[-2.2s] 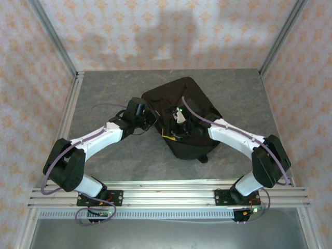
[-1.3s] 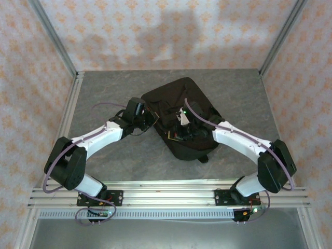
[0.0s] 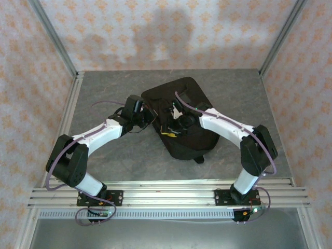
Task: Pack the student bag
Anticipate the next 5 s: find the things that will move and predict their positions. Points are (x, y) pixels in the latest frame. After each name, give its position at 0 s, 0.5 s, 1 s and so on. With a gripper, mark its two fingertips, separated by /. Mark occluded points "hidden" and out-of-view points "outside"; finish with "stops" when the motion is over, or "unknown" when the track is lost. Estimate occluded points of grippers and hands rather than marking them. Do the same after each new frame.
robot's right gripper: (163, 133)/(167, 134) (161, 132)/(163, 133) (162, 132)/(162, 132) (166, 135)/(166, 135) (168, 136)/(173, 135) (160, 134)/(168, 135) (161, 136)/(162, 136) (162, 135)/(162, 135) (165, 135)/(165, 135) (168, 140)/(168, 140) (169, 136)/(169, 136)

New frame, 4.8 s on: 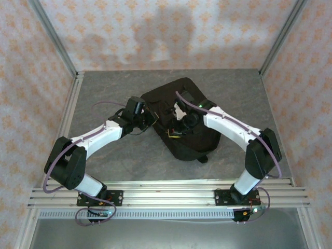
black backpack: (182, 119) (182, 119) (181, 119) (181, 117) (180, 116) (179, 116) (179, 117) (178, 117) stops
robot's left gripper: (156, 117)/(156, 117) (157, 120)/(157, 120) (156, 119)/(156, 119) (156, 111)/(156, 111) (142, 115)/(150, 107) (152, 130)/(157, 127) (156, 131)/(157, 130) (149, 128)/(149, 128) (145, 127)/(145, 127) stops
robot's right gripper: (171, 136)/(171, 136) (170, 148)/(170, 148) (178, 149)/(178, 149) (180, 150)/(180, 150) (165, 134)/(165, 134) (164, 136)/(164, 136) (165, 139)/(165, 139) (166, 142)/(166, 142) (165, 140)/(169, 141) (159, 127)/(164, 129) (157, 126)/(163, 131)

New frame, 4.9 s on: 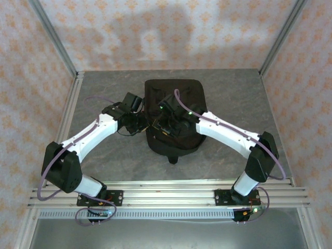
robot's right gripper: (157, 126)/(164, 131) (155, 130)/(160, 134) (159, 133)/(159, 133) (163, 141)/(163, 141) (165, 139)/(174, 141) (158, 138)/(164, 140) (154, 142)/(161, 144) (158, 143)/(158, 143) (156, 132)/(156, 132) (154, 132)/(158, 134) (152, 136)/(156, 137)

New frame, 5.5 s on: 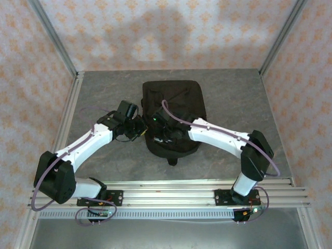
robot's left gripper: (145, 129)/(145, 129) (144, 129)/(144, 129) (144, 129)/(144, 129) (144, 129)/(144, 129) (144, 129)/(144, 129) (143, 129)/(143, 129) (140, 128)/(140, 128) (137, 129)/(137, 129) (137, 125)/(137, 125) (132, 120)/(139, 113) (138, 142)/(144, 135)
robot's right gripper: (158, 139)/(158, 139) (170, 143)/(170, 143) (160, 132)/(168, 136) (157, 133)/(161, 135) (157, 136)/(158, 136) (159, 138)/(159, 138) (165, 142)/(165, 142) (178, 146)/(178, 146) (186, 142)/(186, 142) (165, 142)/(165, 142) (164, 141)/(164, 141)

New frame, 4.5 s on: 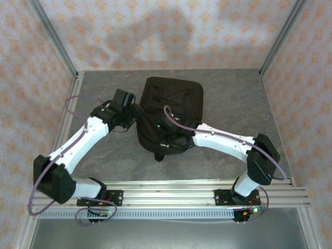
black backpack: (170, 117) (170, 117) (168, 116) (167, 116) (165, 115) (162, 114) (163, 114) (163, 115) (162, 115) (163, 116) (168, 121)
robot's left gripper: (132, 120)/(140, 112) (138, 143)/(144, 135) (141, 138)/(141, 138) (133, 135)/(133, 135) (128, 134)/(128, 134) (126, 133)/(126, 133) (140, 144)/(150, 134) (155, 144)/(163, 136) (157, 144)/(157, 144) (161, 144)/(161, 144) (184, 155)/(186, 154)
robot's right gripper: (165, 142)/(165, 142) (164, 141)/(164, 141) (168, 141)/(168, 141) (176, 143)/(176, 143) (191, 132)/(191, 132) (191, 125)/(191, 125) (188, 129)/(188, 129) (189, 129)/(189, 129) (191, 127)/(191, 127) (197, 116)/(197, 116) (205, 101)/(222, 109)

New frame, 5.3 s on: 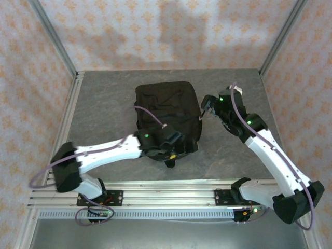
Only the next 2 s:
robot's left gripper: (178, 153)/(195, 148) (117, 110)/(139, 112) (92, 122)/(111, 120) (103, 119)/(121, 119) (102, 117)/(120, 116)
robot's right gripper: (208, 100)/(227, 108) (207, 95)/(228, 95) (218, 109)/(238, 110) (227, 114)/(245, 119) (226, 114)/(243, 118)

